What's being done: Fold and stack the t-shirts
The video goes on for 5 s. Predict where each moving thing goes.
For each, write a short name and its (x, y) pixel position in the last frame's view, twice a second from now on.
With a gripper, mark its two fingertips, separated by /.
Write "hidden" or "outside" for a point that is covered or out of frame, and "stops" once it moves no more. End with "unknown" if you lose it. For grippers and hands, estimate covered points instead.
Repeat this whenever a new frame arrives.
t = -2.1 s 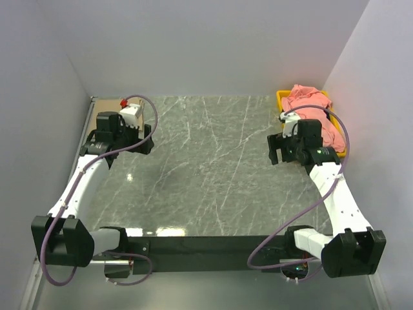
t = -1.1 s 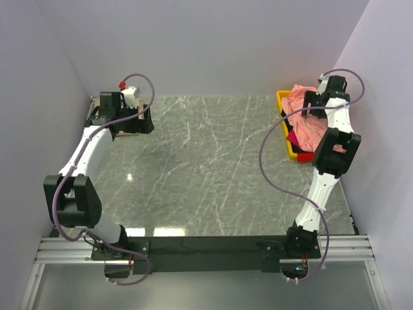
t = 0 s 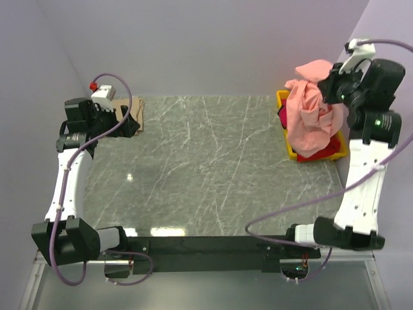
salmon pink t-shirt: (314, 110) (317, 112) (315, 117) (310, 121) (314, 121) (325, 110) (331, 105) (320, 121) (316, 124) (317, 112) (293, 96)
crimson t-shirt: (302, 121) (303, 121) (302, 124) (300, 127) (302, 124) (305, 119) (308, 115) (304, 119) (304, 119) (304, 121) (299, 142)
robot's left gripper: (119, 122)/(139, 125) (120, 124)/(140, 126) (122, 124)/(141, 125) (123, 122)/(141, 121) (123, 121)/(142, 121) (123, 119)/(142, 120) (123, 119)/(142, 120) (122, 119)/(140, 120) (123, 120)/(141, 121) (122, 120)/(140, 120) (113, 108)/(131, 108)
robot's right gripper: (322, 83)/(322, 83) (334, 85)/(334, 85) (315, 98)/(315, 98) (307, 107)/(312, 107) (329, 98)/(329, 98) (344, 78)/(344, 78) (348, 77)/(348, 77) (338, 91)/(338, 91) (340, 88)/(340, 88) (340, 68)/(340, 68) (318, 15)/(318, 15)

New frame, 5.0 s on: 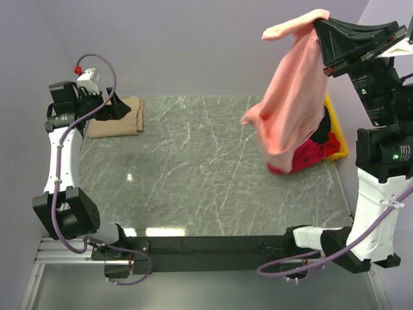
salmon pink t-shirt: (291, 95) (211, 145) (206, 162) (205, 169) (205, 169) (205, 169) (205, 169) (206, 167) (207, 161) (193, 160) (185, 169)
crimson t-shirt: (299, 144) (299, 140) (298, 140) (298, 140) (298, 139) (301, 132) (307, 121) stops
robot's left gripper: (112, 108)/(130, 108) (97, 107)/(117, 108) (101, 116)/(120, 118) (114, 119)/(131, 123) (121, 121)/(138, 126) (130, 121)/(146, 129) (168, 138)/(179, 151) (207, 182)/(213, 193) (225, 148)/(225, 148) (142, 159)/(144, 159) (125, 165)/(137, 170)
robot's right gripper: (315, 13)/(315, 13) (229, 51)/(229, 51) (211, 140)/(221, 130) (269, 170)/(282, 161) (274, 182)/(285, 176) (298, 138)/(298, 138) (316, 101)/(335, 97) (283, 123)/(299, 119) (275, 137)/(289, 135) (261, 139)/(274, 136) (230, 162)/(240, 157)

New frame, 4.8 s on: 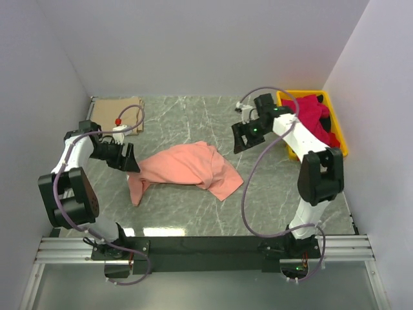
salmon pink t-shirt: (185, 169) (185, 169) (185, 169) (192, 118) (199, 118) (192, 157) (189, 165) (190, 166) (190, 166) (192, 166) (183, 168)
robot's left gripper: (129, 166)/(140, 170) (120, 167)/(133, 170) (141, 164)/(147, 166) (139, 105)/(139, 105) (137, 107)/(138, 107) (140, 176)/(148, 189) (167, 156)/(173, 169) (170, 160)/(177, 177) (214, 168)/(214, 190) (180, 148)/(188, 168) (125, 152)/(144, 165)
robot's right gripper: (235, 152)/(247, 147) (228, 171)/(237, 167) (232, 173)/(232, 173) (254, 96)/(254, 96) (270, 94)/(270, 94) (252, 194)/(252, 194) (230, 185)/(230, 185) (244, 202)/(244, 202) (245, 201)/(245, 201) (218, 186)/(218, 186) (165, 192)/(160, 174)

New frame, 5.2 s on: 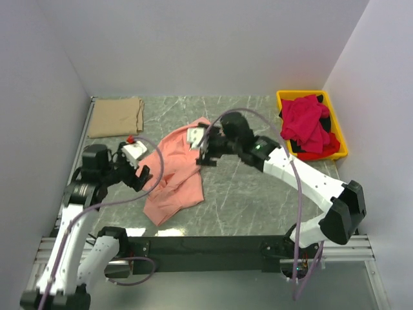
salmon pink t-shirt: (179, 169) (179, 168) (179, 167) (181, 160) (185, 156) (186, 158) (183, 157) (181, 154) stops
robot's left gripper: (139, 160)/(153, 175) (159, 189)/(163, 206) (164, 200)/(166, 214) (160, 197)/(160, 197) (136, 161)/(136, 161) (137, 167)/(137, 167) (132, 154)/(137, 156) (120, 151)/(130, 154) (113, 152)/(126, 155) (114, 153)/(125, 158) (130, 149)/(140, 159)
robot's right gripper: (195, 159)/(196, 138) (211, 142)/(218, 134) (216, 147)/(225, 139) (221, 146)/(221, 146) (252, 133)/(252, 133) (253, 150)/(253, 150) (247, 146)/(256, 139) (239, 170)/(244, 160) (242, 168)/(242, 168) (244, 152)/(244, 152) (244, 160)/(248, 154)

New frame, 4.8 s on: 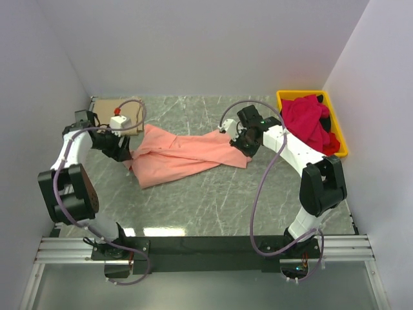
salmon pink t-shirt: (181, 154) (181, 154) (181, 154) (181, 154) (181, 154) (188, 127) (185, 110) (190, 139) (193, 166) stops
robot's left gripper: (122, 151)/(132, 158) (128, 149)/(136, 157) (129, 146)/(129, 146) (130, 148)/(130, 148) (129, 143)/(129, 143) (111, 99)/(111, 99) (81, 78)/(81, 78) (56, 108)/(56, 108) (107, 106)/(107, 106) (144, 94)/(152, 99) (117, 117)/(128, 120)
robot's right gripper: (246, 155)/(247, 153) (243, 162)/(247, 156) (240, 165)/(245, 159) (238, 171)/(242, 165) (241, 164)/(241, 164) (258, 101)/(258, 101) (283, 78)/(283, 78) (330, 84)/(330, 84) (270, 93)/(270, 93) (254, 102)/(261, 94) (251, 137)/(253, 135)

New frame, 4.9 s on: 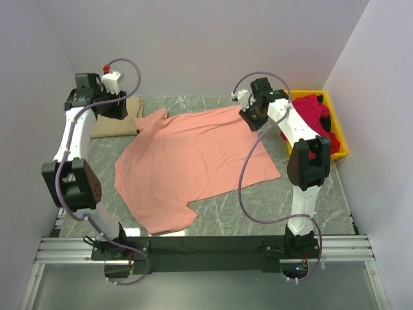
salmon pink t-shirt: (190, 163) (190, 163) (195, 169) (203, 171) (204, 173) (202, 171) (201, 168) (199, 166) (199, 166) (199, 163) (200, 155)
robot's left gripper: (117, 110)/(129, 114) (126, 145)/(136, 147) (157, 156)/(164, 161) (189, 177)/(193, 182) (166, 134)/(173, 137) (156, 138)/(162, 139) (157, 121)/(164, 123) (163, 105)/(174, 110) (158, 126)/(166, 130) (151, 156)/(157, 159) (158, 128)/(167, 132)
robot's right gripper: (252, 130)/(254, 128) (256, 165)/(257, 165) (266, 185)/(267, 185) (263, 155)/(263, 155) (257, 155)/(257, 155) (251, 162)/(251, 162) (253, 166)/(253, 166) (253, 158)/(253, 158) (254, 161)/(254, 161) (257, 167)/(257, 167) (254, 144)/(254, 144)

